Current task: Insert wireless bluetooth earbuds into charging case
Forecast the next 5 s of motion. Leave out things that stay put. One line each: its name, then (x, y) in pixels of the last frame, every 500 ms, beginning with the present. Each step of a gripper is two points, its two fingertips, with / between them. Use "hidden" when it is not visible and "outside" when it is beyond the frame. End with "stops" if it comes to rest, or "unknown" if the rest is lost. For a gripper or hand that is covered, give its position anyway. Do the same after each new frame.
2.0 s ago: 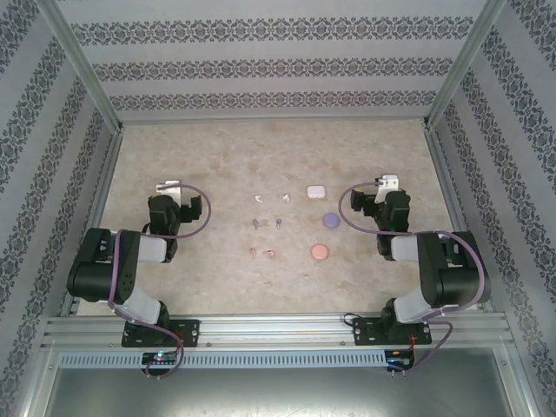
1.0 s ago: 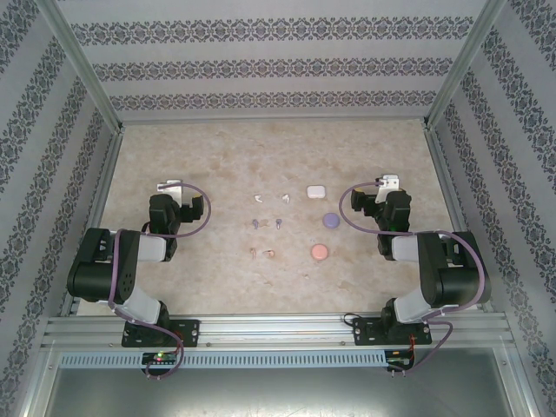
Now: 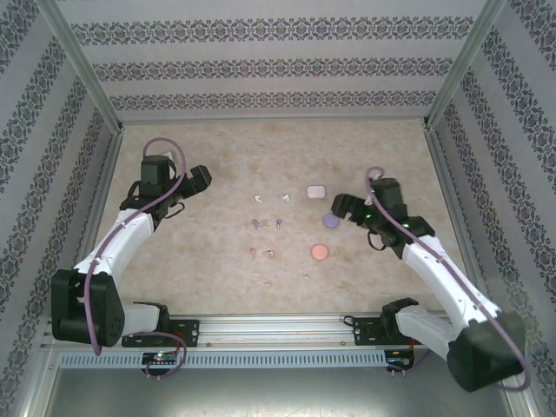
pink round charging case: (320, 252) (320, 252) (320, 252) (320, 252) (317, 247) (303, 222) (290, 197) (279, 177) stops
robot's left gripper: (180, 185)/(206, 174) (210, 193)/(236, 184) (216, 192)/(242, 184) (217, 192)/(242, 184) (219, 190)/(243, 180) (236, 183)/(254, 177) (259, 187)/(272, 187) (271, 188)/(280, 189) (276, 185)/(284, 186) stops
robot's right gripper: (339, 201)/(365, 211) (312, 244)/(337, 246) (310, 247)/(332, 249) (311, 248)/(327, 249) (305, 233)/(317, 236) (288, 177)/(293, 188) (282, 168)/(285, 179) stops

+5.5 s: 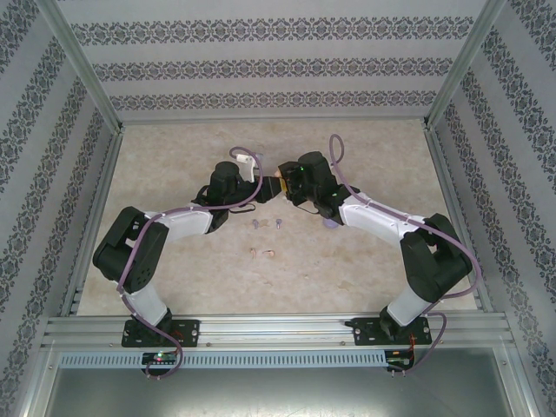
pink round charging case: (281, 176) (282, 176) (281, 177) (281, 181) (282, 187) (284, 190) (284, 189) stops
robot's left gripper: (280, 181)/(284, 181) (282, 181)/(285, 182) (281, 181)/(283, 181) (280, 188)/(282, 189) (282, 197)/(283, 197) (282, 196)/(284, 197) (282, 192)/(284, 193) stops
robot's right gripper: (282, 168)/(284, 179) (283, 167)/(286, 180) (315, 147)/(325, 173) (308, 186)/(328, 191) (292, 188)/(310, 190) (289, 187)/(304, 188) (301, 194)/(314, 197) (297, 188)/(305, 190) (295, 187)/(302, 188) (292, 188)/(298, 188) (292, 186)/(294, 186)

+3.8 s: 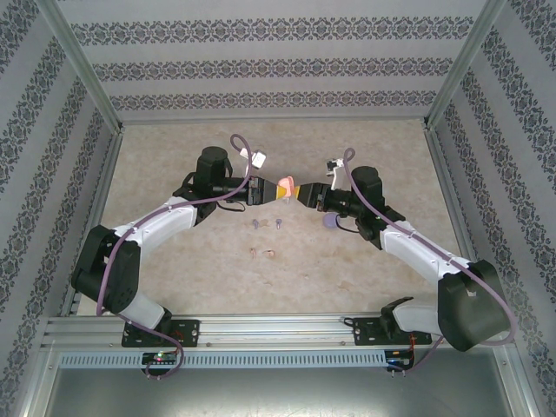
robot's left gripper: (284, 191)/(286, 192) (285, 192)/(286, 193) (285, 193)/(287, 193) (285, 192)/(287, 193) (275, 170)/(288, 176) (275, 189)/(283, 196) (279, 192)/(285, 199) (283, 193)/(288, 198) stops
robot's right gripper: (296, 187)/(303, 188) (293, 187)/(299, 187) (292, 187)/(296, 188) (292, 187)/(292, 187) (299, 177)/(299, 177) (302, 180)/(302, 180) (298, 185)/(298, 185) stops

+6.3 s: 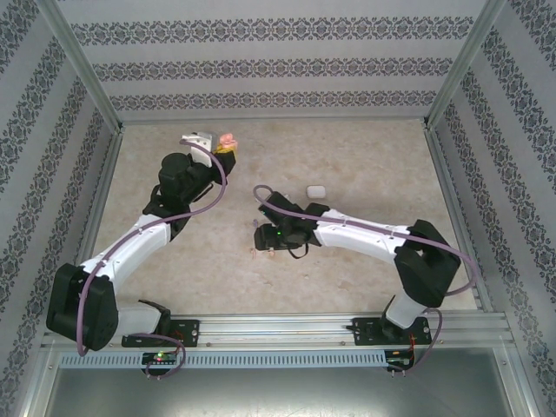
pink round charging case: (227, 142) (197, 134) (190, 132) (188, 132) (186, 132) (189, 133) (192, 133) (195, 134) (234, 156) (269, 168) (293, 165)
robot's left gripper: (228, 146)/(233, 147) (195, 135)/(200, 135) (189, 134)/(194, 133) (188, 135)/(193, 134) (188, 135)/(193, 134) (189, 135)/(193, 134) (189, 135)/(194, 134) (199, 138)/(203, 138) (235, 156)/(238, 158) (276, 178)/(278, 182) (294, 169)/(296, 174)
robot's right gripper: (260, 238)/(277, 238) (248, 240)/(260, 241) (246, 242)/(257, 243) (248, 246)/(258, 247) (249, 247)/(257, 247) (250, 247)/(256, 247) (249, 248)/(252, 248) (266, 217)/(269, 217) (306, 171)/(309, 172) (306, 144)/(310, 145) (311, 145)/(314, 145)

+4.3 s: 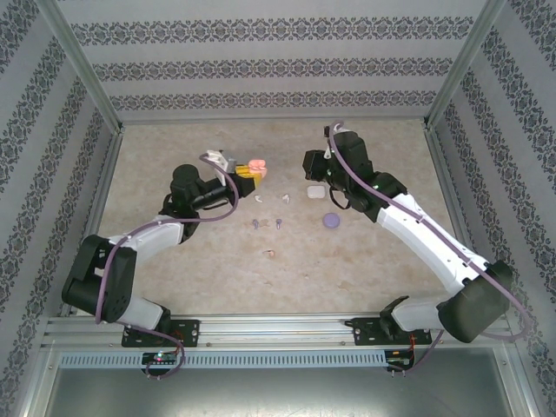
pink round charging case: (257, 169) (287, 166) (295, 160) stops
robot's left gripper: (258, 172)/(261, 175) (290, 172)/(292, 177) (296, 164)/(299, 169) stops

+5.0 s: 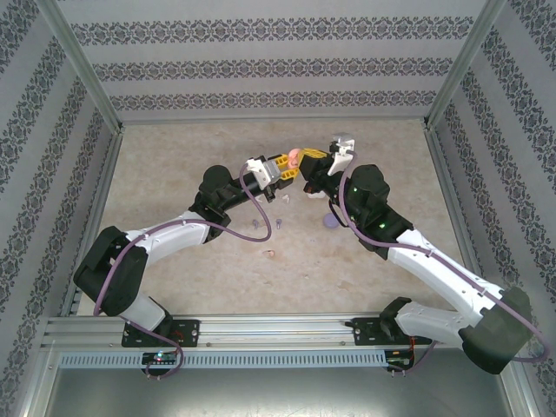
robot's right gripper: (304, 148)/(305, 148) (303, 149)/(304, 149) (302, 150)/(302, 150) (306, 148)/(307, 148) (305, 150)/(305, 150) (304, 153)/(305, 153) (307, 155)/(308, 155) (305, 157)/(306, 157) (306, 157)/(307, 157) (304, 162)/(305, 162) (291, 166)/(304, 166)

